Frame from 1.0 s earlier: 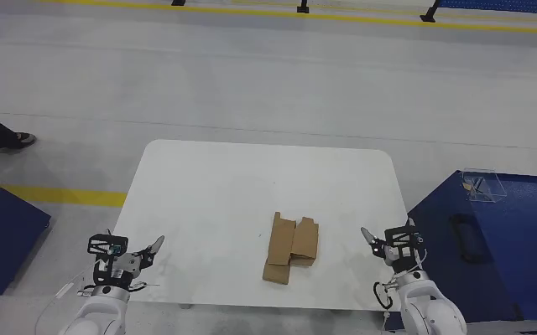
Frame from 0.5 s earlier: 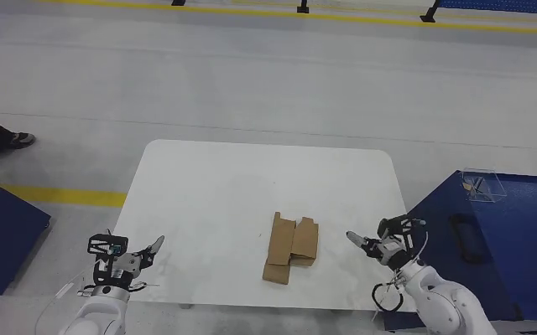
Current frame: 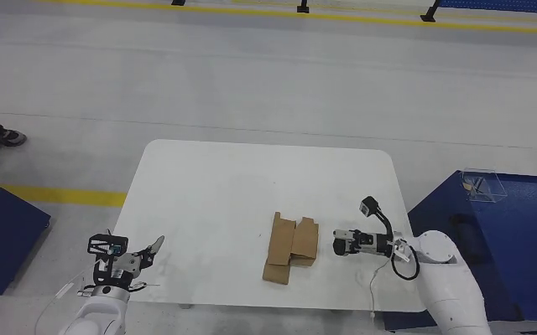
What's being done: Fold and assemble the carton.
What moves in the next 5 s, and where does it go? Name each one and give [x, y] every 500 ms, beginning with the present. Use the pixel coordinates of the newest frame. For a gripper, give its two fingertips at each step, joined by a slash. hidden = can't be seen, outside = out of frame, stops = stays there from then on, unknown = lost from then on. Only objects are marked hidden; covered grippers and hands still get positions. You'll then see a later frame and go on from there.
brown cardboard carton: [289, 246] [289, 246] [286, 240] [278, 224] [276, 207] [279, 198] [285, 195] [306, 174] [299, 145] [306, 154] [313, 163]
robot's right gripper: [335, 232]/[334, 246] [313, 237]/[316, 252] [301, 244]/[301, 245] [291, 212]/[291, 213] [308, 206]/[307, 206] [309, 204]/[308, 204] [309, 204]/[308, 204] [352, 166]/[352, 167] [304, 161]/[305, 161] [334, 132]/[334, 132] [348, 162]/[347, 162]

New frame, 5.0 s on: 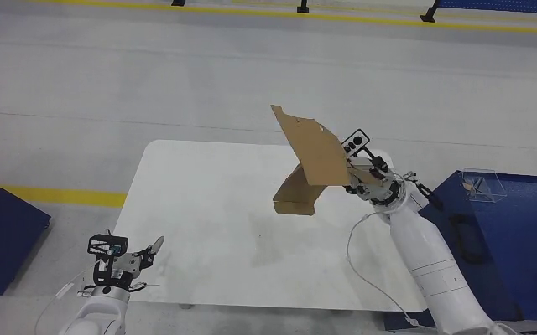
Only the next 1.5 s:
brown cardboard carton: [313, 163] [294, 186] [293, 180] [291, 173]
robot's right gripper: [348, 162]/[347, 162] [324, 195]/[324, 195] [323, 194]/[322, 194] [328, 174]/[328, 174]

